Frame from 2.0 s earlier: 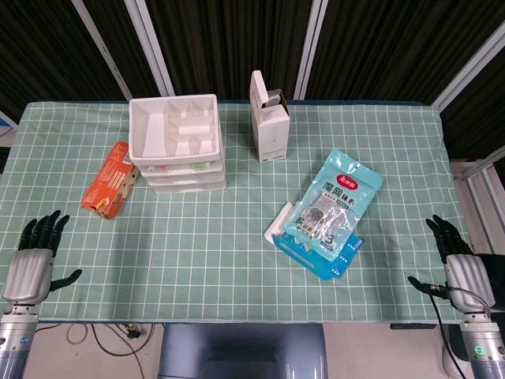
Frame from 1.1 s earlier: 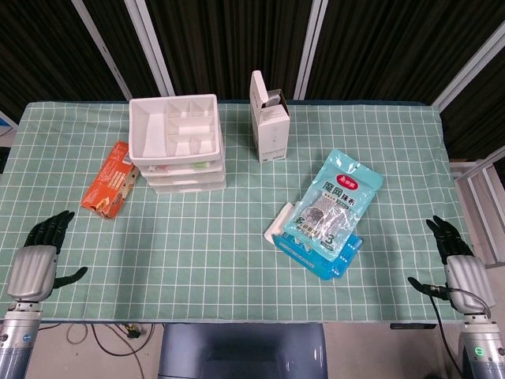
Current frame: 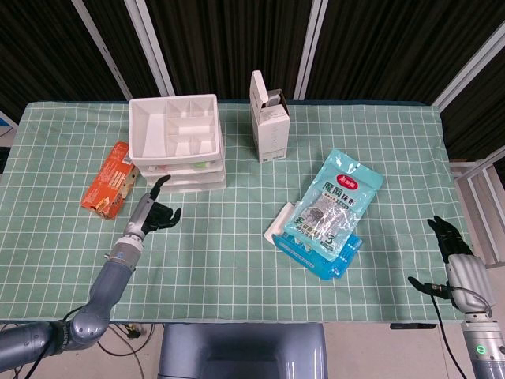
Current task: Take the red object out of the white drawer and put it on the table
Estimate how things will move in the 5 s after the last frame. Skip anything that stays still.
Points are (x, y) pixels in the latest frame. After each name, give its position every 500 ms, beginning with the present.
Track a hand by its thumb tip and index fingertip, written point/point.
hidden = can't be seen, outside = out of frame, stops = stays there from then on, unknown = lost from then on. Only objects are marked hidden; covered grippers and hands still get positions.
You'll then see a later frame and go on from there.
red bottle cap: (163, 167) (163, 167) (163, 167) (165, 167) (168, 170) (173, 178) (173, 178) (173, 178) (175, 180) (177, 187) (180, 194)
translucent plastic drawer: (183, 160) (183, 160) (183, 160) (184, 159) (186, 161) (188, 167) (188, 167) (188, 167) (188, 169) (190, 174) (191, 179)
left robot hand: (179, 209)/(170, 176) (190, 199)/(181, 170) (197, 195)/(192, 170) (204, 195)/(196, 169) (206, 201)/(200, 174) (208, 211)/(205, 183) (202, 224)/(204, 191) (178, 205)/(180, 171) (175, 207)/(179, 180) (176, 213)/(182, 189) (181, 220)/(186, 197)

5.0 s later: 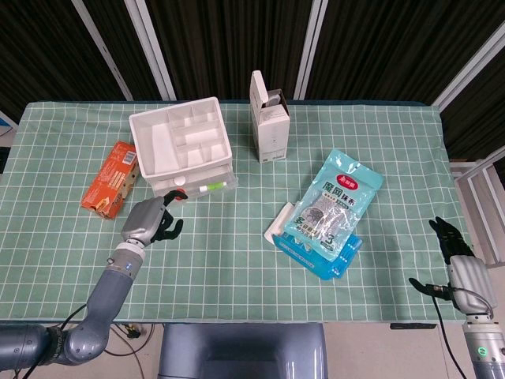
red bottle cap: (180, 194) (178, 193) (184, 201) (187, 207) (188, 208) stops
translucent plastic drawer: (191, 179) (190, 178) (195, 185) (198, 189) stops
left robot hand: (181, 220)/(186, 197) (180, 218)/(185, 195) (185, 224)/(191, 202) (188, 225)/(195, 203) (185, 219)/(193, 189) (175, 205)/(190, 180) (180, 209)/(195, 186) (180, 213)/(194, 191) (182, 216)/(195, 198) stops

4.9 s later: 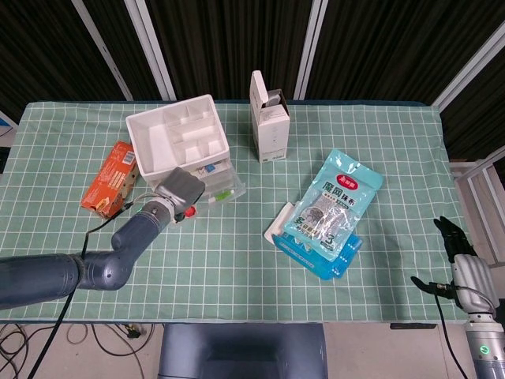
red bottle cap: (189, 211) (190, 212) (190, 212) (189, 212) (191, 205) (193, 200) (189, 239) hidden hidden hidden (166, 281)
left robot hand: (182, 216)/(195, 201) (182, 218)/(195, 202) (185, 218)/(196, 205) (184, 218)/(195, 205) (185, 210)/(196, 198) (187, 207)/(199, 193) (182, 245)/(195, 232) (173, 271)/(186, 259) (163, 282)/(176, 271) (157, 282)/(176, 264) (147, 271)/(168, 238)

